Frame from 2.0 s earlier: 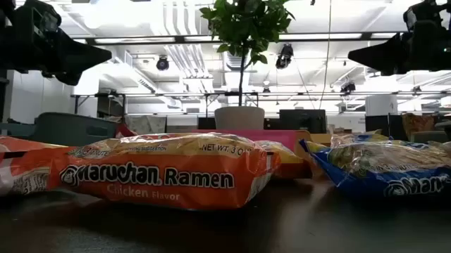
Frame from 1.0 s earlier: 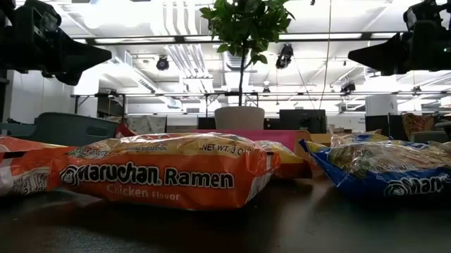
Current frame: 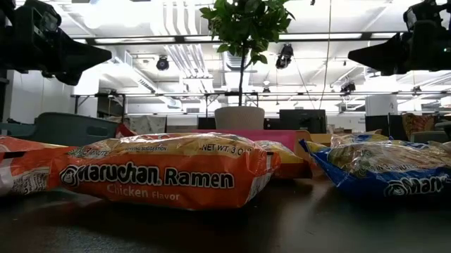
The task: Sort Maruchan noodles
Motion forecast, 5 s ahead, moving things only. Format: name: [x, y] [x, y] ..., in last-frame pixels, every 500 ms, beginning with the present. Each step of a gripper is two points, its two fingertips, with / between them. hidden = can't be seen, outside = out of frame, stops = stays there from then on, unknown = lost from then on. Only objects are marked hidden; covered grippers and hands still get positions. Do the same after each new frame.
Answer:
left gripper: [111, 56]/[111, 53] [111, 56]/[111, 53] [111, 56]/[111, 53] [111, 56]/[111, 53] [111, 56]/[111, 53] [111, 56]/[111, 53] [111, 56]/[111, 53] [111, 56]/[111, 53] [111, 55]/[111, 53] [110, 44]/[110, 43] [117, 31]/[117, 31]
right gripper: [348, 56]/[349, 53] [348, 56]/[349, 53] [348, 56]/[349, 53] [348, 56]/[349, 53] [348, 56]/[349, 53] [348, 56]/[349, 53] [348, 56]/[349, 53] [348, 56]/[349, 53] [348, 56]/[349, 53] [349, 50]/[350, 48] [352, 35]/[352, 32]

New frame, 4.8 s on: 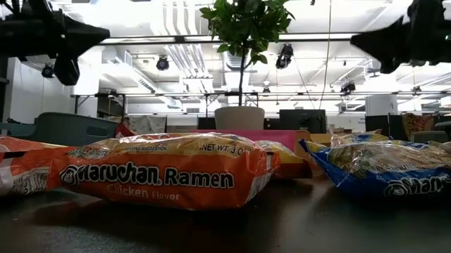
red ramen packet: [152, 143] [152, 143] [152, 143] [152, 143] [152, 143] [152, 143] [152, 143] [152, 143] [156, 128] [162, 103] [123, 79]
left gripper: [109, 33]/[109, 34] [128, 27]/[128, 28] [147, 21]/[147, 22] [151, 51]/[153, 50] [144, 106]/[151, 102] [145, 132]/[153, 126] [144, 143]/[152, 137] [142, 152]/[149, 146] [151, 128]/[155, 124] [165, 85]/[167, 82] [130, 60]/[133, 58]
right gripper: [350, 41]/[351, 39] [354, 24]/[355, 23] [357, 7]/[359, 6] [357, 2]/[358, 1] [354, 6]/[356, 4] [353, 9]/[354, 6] stops

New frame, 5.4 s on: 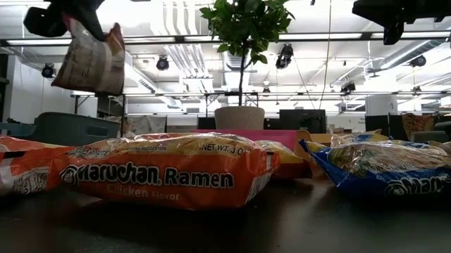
red ramen packet: [92, 60] [78, 81] [76, 98] [79, 107] [82, 115] [85, 122] stops
left gripper: [103, 40]/[105, 38] [94, 63]/[97, 60] [92, 84]/[94, 80] [92, 86]/[98, 83] [92, 87]/[102, 86] [108, 75]/[119, 74] [174, 24]/[176, 21] [172, 41]/[174, 38] [174, 41]/[175, 38] [176, 40]/[178, 37] [181, 35]/[183, 32]
right gripper: [352, 11]/[354, 7] [352, 12]/[354, 8] [352, 12]/[354, 8] [352, 12]/[354, 8] [352, 12]/[354, 8] [352, 12]/[354, 8] [351, 12]/[352, 10] [346, 14]/[344, 22] [337, 32]/[336, 42] [333, 53]/[335, 63] [347, 88]/[356, 93]

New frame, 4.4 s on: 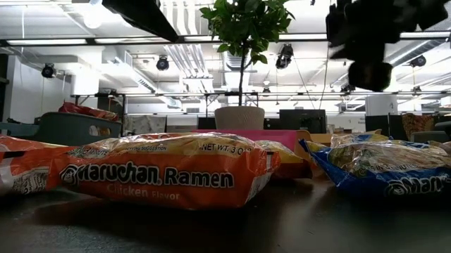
orange ramen packet: [366, 155] [366, 155] [366, 155] [366, 155] [366, 155] [366, 155] [366, 155] [366, 155] [364, 155] [343, 138] [326, 157]
left gripper: [175, 41]/[177, 38] [180, 36]/[182, 33] [185, 31]/[187, 28] [187, 29]/[190, 25] [187, 29]/[190, 25] [187, 28]/[190, 25] [187, 28]/[190, 25] [187, 28]/[190, 25] [190, 25]/[192, 21] [189, 26]/[191, 22] [184, 30]/[186, 27]
right gripper: [330, 46]/[330, 58] [344, 81]/[351, 87] [359, 116]/[372, 116] [355, 119]/[359, 115] [359, 95]/[362, 91] [408, 103]/[412, 100] [385, 129]/[389, 127] [359, 146]/[366, 143] [347, 150]/[354, 148] [330, 130]/[335, 129] [311, 91]/[313, 93]

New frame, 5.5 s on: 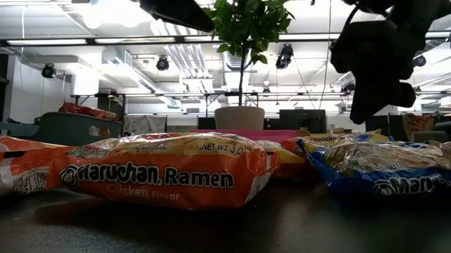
orange ramen packet: [326, 157] [326, 157] [326, 157] [326, 157] [326, 157] [323, 155] [323, 152] [322, 145] [309, 122] [288, 89] [271, 66]
blue ramen packet: [383, 170] [383, 170] [383, 170] [383, 170] [383, 170] [383, 171] [385, 172] [389, 174] stops
red and yellow ramen packet: [269, 160] [269, 160] [269, 160] [266, 162] [251, 162] stops
left gripper: [211, 31]/[213, 28] [271, 56]/[272, 52] [316, 100]/[317, 96] [304, 159]/[303, 154] [283, 163]/[283, 158] [277, 165]/[278, 160] [275, 166]/[276, 161] [276, 152]/[278, 148] [254, 109]/[257, 106] [216, 52]/[219, 48] [183, 7]/[185, 4]
right gripper: [354, 123]/[359, 122] [364, 114]/[371, 128] [355, 119]/[364, 141] [345, 122]/[353, 139] [333, 136]/[347, 148] [322, 135]/[343, 149] [317, 136]/[337, 149] [316, 131]/[331, 144] [307, 108]/[319, 119] [294, 74]/[303, 84] [282, 50]/[288, 58]

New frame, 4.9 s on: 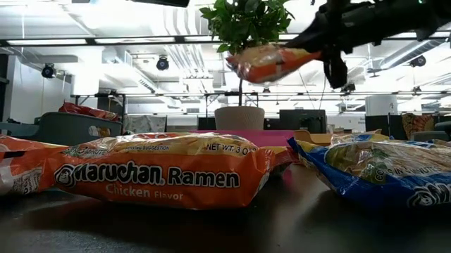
orange ramen packet: [272, 63] [269, 79] [266, 95] [268, 111] [275, 120] [277, 123] [275, 128] [270, 129] [259, 130] [256, 138] [256, 138]
left gripper: [186, 6]/[188, 3] [171, 11]/[173, 8] [156, 16]/[158, 13] [150, 19]/[151, 16] [150, 20]/[151, 17] [150, 20]/[151, 18] [150, 20]/[151, 18] [150, 20]/[151, 18] [150, 20]/[151, 18] [150, 20]/[151, 18] [127, 2]/[130, 0]
right gripper: [283, 46]/[290, 56] [274, 62]/[281, 67] [266, 79]/[272, 78] [265, 97]/[269, 94] [271, 106]/[275, 103] [275, 108]/[279, 105] [274, 111]/[280, 109] [268, 110]/[274, 108] [261, 104]/[266, 103] [268, 92]/[273, 92] [277, 67]/[282, 67]

